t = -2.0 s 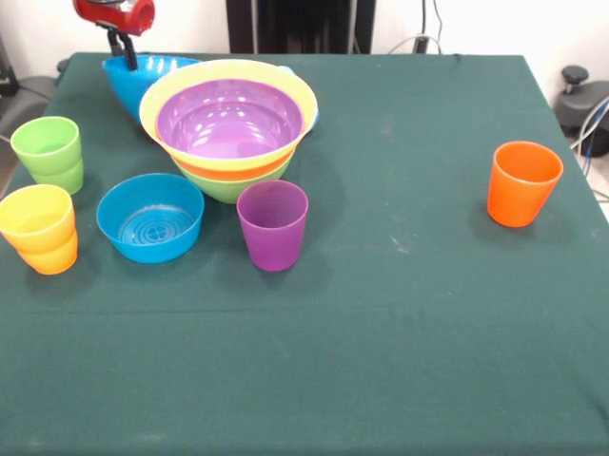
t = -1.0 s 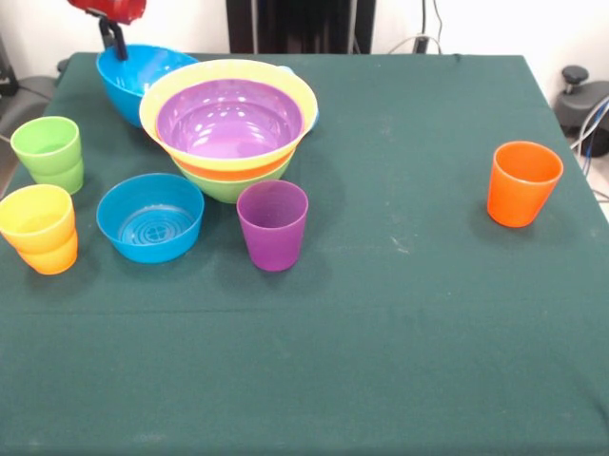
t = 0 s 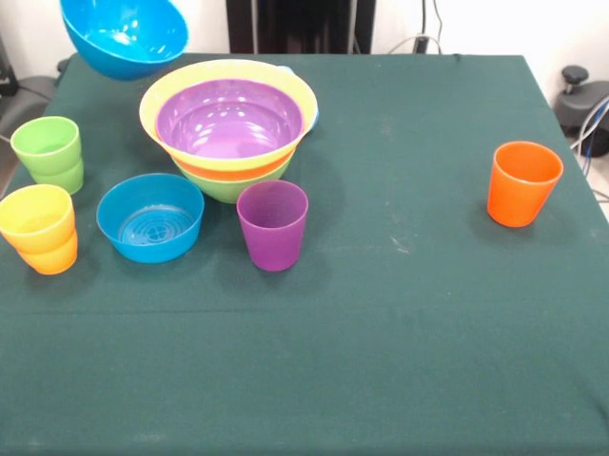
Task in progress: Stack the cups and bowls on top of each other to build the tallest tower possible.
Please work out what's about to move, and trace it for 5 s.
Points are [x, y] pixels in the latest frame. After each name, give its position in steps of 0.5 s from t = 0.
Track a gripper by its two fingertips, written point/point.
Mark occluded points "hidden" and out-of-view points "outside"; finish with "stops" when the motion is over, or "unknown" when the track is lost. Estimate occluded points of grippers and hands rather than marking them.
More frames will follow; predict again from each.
glossy blue bowl: [124, 28] [125, 9] [133, 0] [163, 3] [196, 17] [224, 32] [233, 43] [229, 44] [233, 98] [237, 113] [240, 114]

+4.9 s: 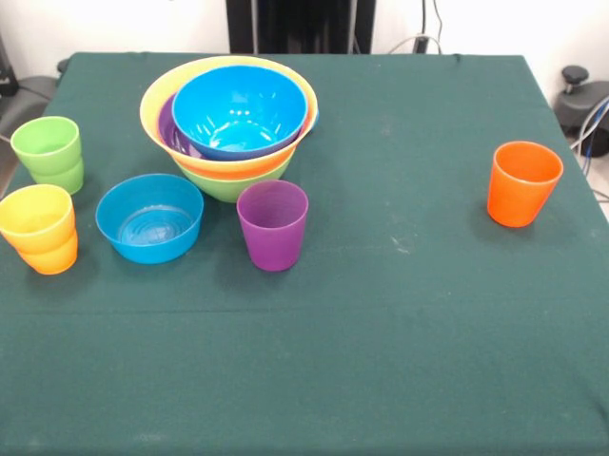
red robot gripper: outside [168, 20]/[214, 31] [213, 62]/[259, 72] [261, 87]/[306, 98] [285, 76]/[329, 90] [303, 61]/[347, 76] [344, 61]/[387, 77] [364, 61]/[405, 78] [381, 59]/[421, 78] [393, 78]/[433, 98] [364, 101]/[402, 121]

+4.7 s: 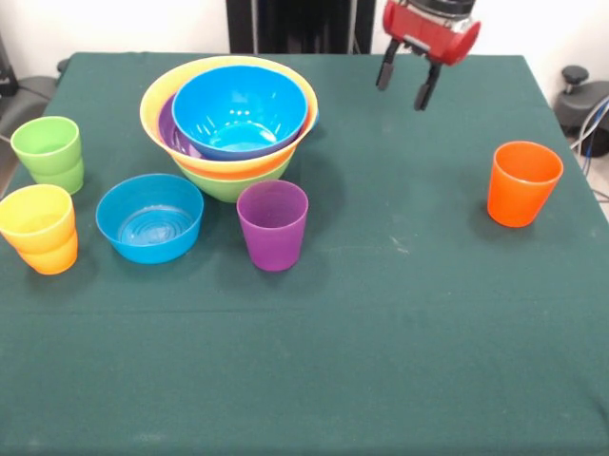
red robot gripper: [381, 89]/[420, 108] [353, 108]/[390, 129] [342, 109]/[377, 130] [351, 112]/[388, 131] [365, 115]/[403, 133] [391, 122]/[431, 139] [430, 138]/[474, 150] [460, 144]/[510, 152] [484, 143]/[535, 150] [493, 140]/[543, 147] [478, 132]/[525, 141]

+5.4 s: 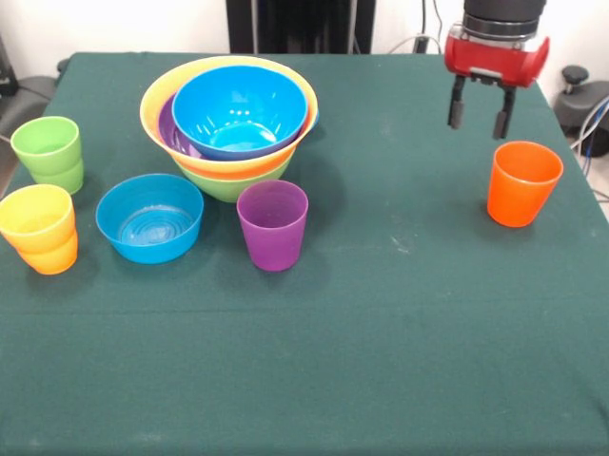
red robot gripper: [454, 127]/[499, 138] [417, 120]/[460, 133] [406, 127]/[446, 142] [411, 135]/[452, 149] [431, 125]/[474, 136] [443, 118]/[489, 127] [448, 117]/[494, 127] [452, 124]/[496, 135] [451, 134]/[492, 144] [452, 140]/[492, 150] [462, 138]/[503, 147]

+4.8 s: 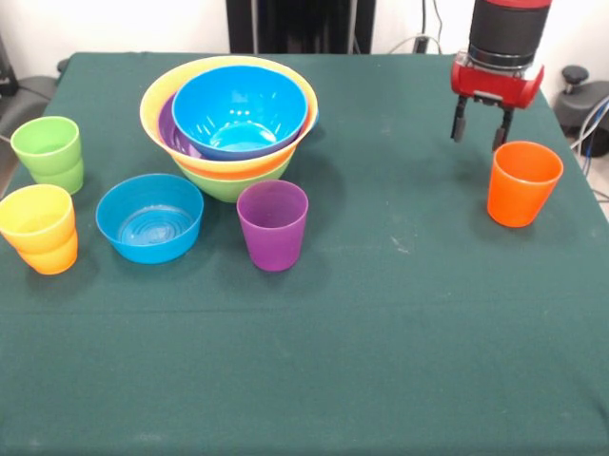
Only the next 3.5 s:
red robot gripper: [457, 141]/[498, 151] [468, 129]/[512, 139] [479, 116]/[526, 126] [482, 114]/[531, 122] [482, 129]/[530, 138] [482, 148]/[529, 158] [474, 158]/[520, 167] [461, 167]/[505, 176]

